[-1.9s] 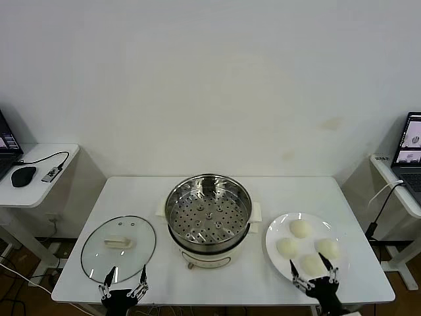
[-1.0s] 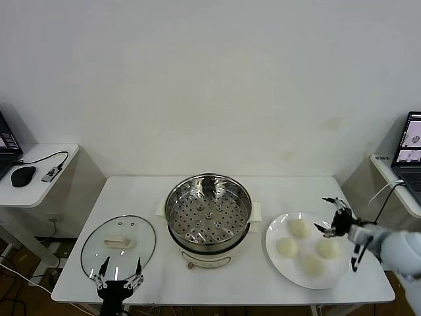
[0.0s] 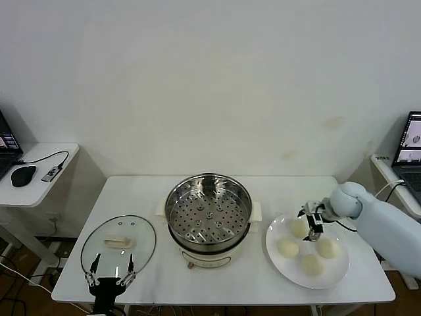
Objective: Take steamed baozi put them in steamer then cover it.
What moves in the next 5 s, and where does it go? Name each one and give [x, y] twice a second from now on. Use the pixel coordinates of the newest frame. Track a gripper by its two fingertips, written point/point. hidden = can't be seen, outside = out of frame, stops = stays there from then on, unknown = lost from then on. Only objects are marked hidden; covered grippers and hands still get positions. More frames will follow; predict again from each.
white baozi: [300, 228] [300, 228] [300, 228] [301, 228] [278, 205] [256, 181] [234, 166] [212, 183] [207, 191] [207, 196] [207, 196]
robot's left gripper: [101, 253]/[133, 254] [100, 252]/[132, 253] [99, 253]/[131, 253] [99, 252]/[130, 252] [101, 251]/[133, 252] [108, 248]/[139, 247] [103, 243]/[134, 241] [102, 241]/[133, 239] [103, 239]/[134, 237] [103, 236]/[134, 234] [104, 233]/[135, 232]
robot's right gripper: [298, 215]/[302, 237] [298, 215]/[302, 237] [298, 219]/[301, 238] [300, 220]/[303, 235] [300, 199]/[303, 215] [260, 159]/[265, 176] [210, 167]/[222, 183] [198, 185]/[214, 194] [199, 192]/[216, 199] [196, 187]/[218, 196] [221, 169]/[238, 191]

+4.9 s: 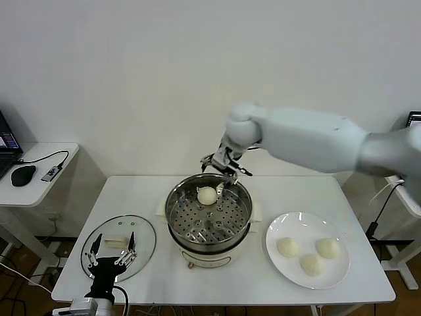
white baozi: [287, 248] [287, 248] [287, 248] [287, 248] [287, 248] [287, 248] [287, 248] [286, 245] [287, 225] [259, 190] [214, 191]
robot's right gripper: [212, 170]/[231, 189] [265, 187]/[275, 214] [293, 214]/[302, 241] [296, 228]/[303, 253] [290, 232]/[296, 257] [286, 234]/[292, 258] [284, 236]/[289, 257] [284, 239]/[287, 252] [285, 215]/[287, 229] [248, 177]/[251, 193] [204, 188]/[205, 204]

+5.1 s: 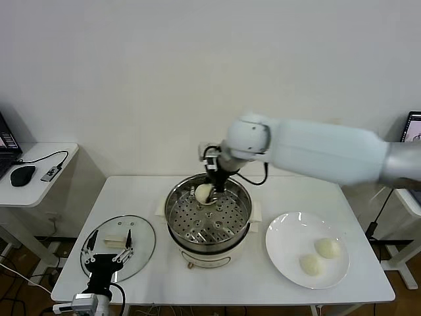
white baozi: [205, 194] [185, 205] [187, 210] stops
white baozi: [312, 265] [312, 265] [312, 265] [312, 265] [312, 265] [312, 265] [312, 265] [312, 265] [313, 264] [311, 259] [295, 214]
robot's right gripper: [198, 191]/[200, 207] [183, 201]/[184, 216] [187, 199]/[188, 220] [221, 185]/[228, 211] [281, 207]/[293, 234] [303, 231]/[315, 257] [310, 249]/[321, 275] [310, 252]/[320, 277] [311, 256]/[317, 275] [308, 248]/[313, 266] [292, 202]/[296, 219]

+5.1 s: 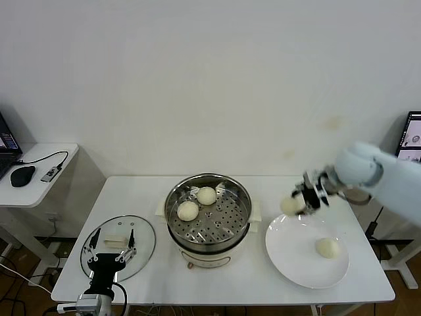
white baozi: [291, 205] [247, 178] [211, 202] [204, 222] [203, 225] [203, 228] stops
robot's left gripper: [102, 228]/[134, 229] [98, 226]/[130, 227] [93, 226]/[126, 225] [93, 227]/[126, 226] [95, 227]/[127, 226] [94, 223]/[127, 223] [99, 224]/[131, 226] [99, 227]/[131, 229] stops
robot's right gripper: [285, 190]/[290, 207] [232, 171]/[242, 188] [198, 202]/[214, 213] [195, 222]/[213, 227] [190, 224]/[216, 229] [214, 193]/[237, 210] [277, 198]/[288, 224] [315, 227]/[324, 253] [329, 236]/[337, 261] [331, 237]/[337, 261] [327, 240]/[331, 259]

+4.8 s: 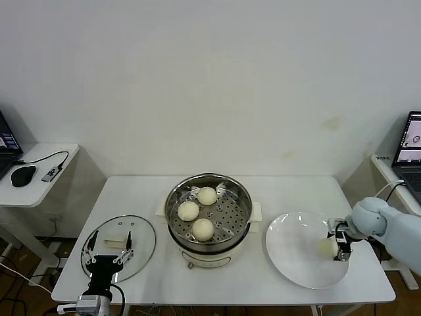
white baozi: [328, 248] [324, 239] [306, 214] [262, 185] [231, 189] [227, 199] [224, 208] [222, 212] stops
robot's left gripper: [99, 230]/[131, 231] [99, 229]/[131, 230] [102, 228]/[134, 229] [102, 227]/[134, 229] [99, 227]/[131, 228] [100, 227]/[132, 228] [101, 228]/[133, 228] [101, 226]/[133, 227] [101, 228]/[132, 229] [98, 232]/[129, 235] [95, 244]/[117, 258]
robot's right gripper: [328, 239]/[333, 260] [325, 239]/[328, 255] [306, 204]/[308, 220] [256, 174]/[257, 192] [227, 188]/[227, 205] [224, 201]/[224, 218] [224, 199]/[225, 223] [222, 184]/[221, 210] [218, 159]/[205, 185] [267, 152]/[243, 169] [353, 186]/[322, 189]

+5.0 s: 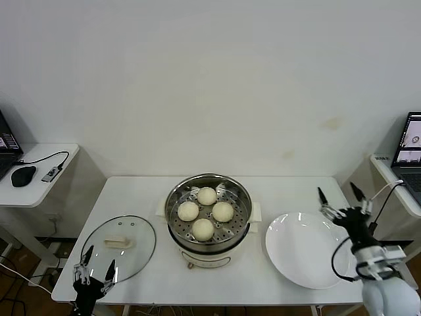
glass lid with cream handle: [118, 250] [118, 250] [118, 249] [117, 249] [116, 249] [112, 247] [109, 246] [93, 235] [120, 221] [151, 213] [181, 211]
robot's left gripper: [95, 244]/[117, 258] [110, 236]/[117, 252] [112, 227]/[113, 244] [116, 217]/[118, 234] [120, 219]/[122, 232] [117, 228]/[118, 231] [111, 224]/[111, 225] [91, 210]/[92, 212] [106, 191]/[107, 192] [145, 185]/[146, 187] [181, 186]/[182, 188]
robot's right gripper: [353, 186]/[322, 189] [391, 207]/[357, 205] [400, 217]/[366, 213] [396, 219]/[362, 215] [390, 219]/[356, 216] [384, 217]/[351, 215] [378, 215]/[345, 214] [373, 215]/[340, 216] [364, 216]/[331, 218] [364, 220]/[330, 221] [362, 223]/[328, 225]

